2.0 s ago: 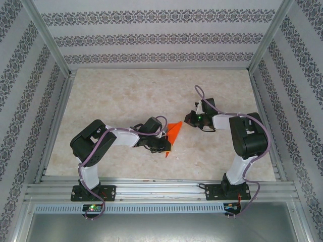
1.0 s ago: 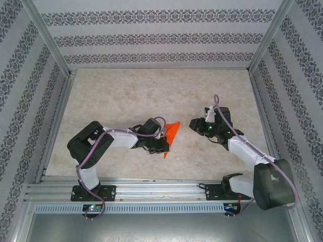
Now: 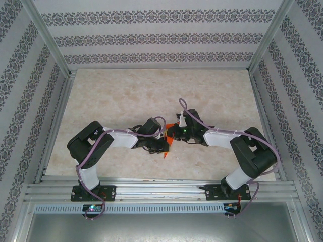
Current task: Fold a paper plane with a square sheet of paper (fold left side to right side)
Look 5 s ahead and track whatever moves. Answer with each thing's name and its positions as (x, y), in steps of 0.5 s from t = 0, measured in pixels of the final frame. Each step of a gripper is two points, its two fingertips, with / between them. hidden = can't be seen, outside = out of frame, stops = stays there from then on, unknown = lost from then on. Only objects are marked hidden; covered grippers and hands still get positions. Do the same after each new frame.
robot's left gripper: (169, 151)/(169, 151) (169, 151)/(169, 151) (169, 151)/(169, 151) (170, 153)/(170, 153) (168, 156)/(168, 156) (168, 157)/(168, 157) (167, 159)/(167, 159) (169, 153)/(169, 153) (170, 151)/(170, 151) (170, 153)/(170, 153) (168, 155)/(168, 155)

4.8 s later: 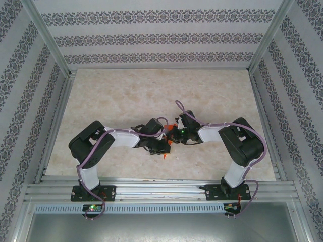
robot's left gripper: (170, 153)/(170, 153) (166, 159)/(166, 159) (164, 160)/(164, 160) (167, 151)/(167, 151) (167, 151)/(167, 151) (167, 151)/(167, 151) (165, 151)/(165, 151) (165, 151)/(165, 151) (167, 150)/(167, 150) (169, 149)/(169, 149) (171, 132)/(175, 131)
robot's right gripper: (167, 139)/(167, 139) (166, 139)/(166, 139) (166, 139)/(166, 139) (166, 139)/(166, 139) (166, 135)/(166, 135) (166, 141)/(166, 141) (168, 137)/(168, 137) (173, 128)/(173, 128) (185, 116)/(185, 116) (193, 124)/(195, 126) (190, 124)/(199, 132)

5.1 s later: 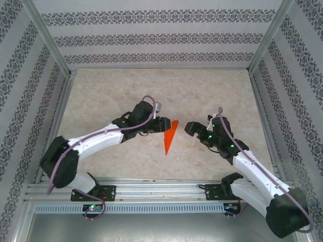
orange folded paper: (170, 133) (170, 133) (170, 133) (170, 133) (172, 127) (169, 119) (163, 116) (165, 114) stops
robot's left gripper: (165, 126)/(171, 125) (131, 126)/(142, 125) (123, 131)/(134, 129) (122, 130)/(133, 129) (119, 129)/(131, 127) (116, 128)/(129, 125) (119, 125)/(131, 121) (123, 121)/(135, 116) (126, 119)/(138, 114) (126, 117)/(138, 112) (123, 118)/(135, 114)
robot's right gripper: (186, 127)/(197, 135) (164, 131)/(181, 131) (166, 133)/(178, 132) (168, 135)/(175, 134) (175, 129)/(175, 129) (178, 120)/(178, 120) (166, 119)/(166, 119) (170, 113)/(170, 113) (172, 115)/(173, 117) (173, 114)/(179, 118) (169, 118)/(184, 120)

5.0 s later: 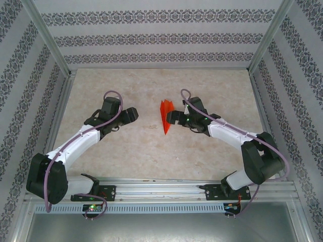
robot's right gripper: (169, 117)/(184, 120) (168, 117)/(183, 118) (164, 117)/(175, 118) (161, 118)/(171, 118) (162, 119)/(170, 120) (162, 120)/(170, 120) (164, 121)/(171, 121) (165, 121)/(170, 121) (166, 121)/(169, 121) (166, 122)/(169, 122) (169, 123)/(169, 123)

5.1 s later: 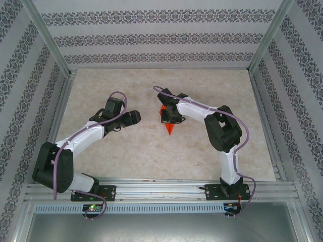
orange folded paper: (168, 115) (161, 114) stops
robot's left gripper: (127, 121)/(138, 117) (123, 119)/(135, 116) (121, 121)/(134, 118) (121, 121)/(134, 118) (120, 122)/(133, 119) (120, 122)/(133, 119) (120, 122)/(133, 119) (119, 121)/(132, 118) (113, 121)/(127, 117) (98, 117)/(114, 112) (91, 115)/(108, 110)
robot's right gripper: (169, 122)/(169, 122) (163, 119)/(163, 119) (160, 118)/(160, 118) (161, 122)/(162, 122) (158, 121)/(163, 122) (159, 122)/(165, 122) (159, 121)/(165, 121) (158, 119)/(166, 119) (166, 113)/(181, 112) (199, 115)/(218, 116) (216, 120)/(235, 122)

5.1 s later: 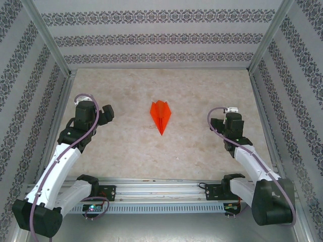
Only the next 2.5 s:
robot's left gripper: (90, 114)/(108, 109) (88, 112)/(106, 107) (88, 112)/(107, 107) (87, 109)/(107, 107) (89, 117)/(108, 116) (94, 116)/(112, 117)
robot's right gripper: (216, 120)/(234, 122) (213, 112)/(231, 114) (210, 110)/(226, 110) stops

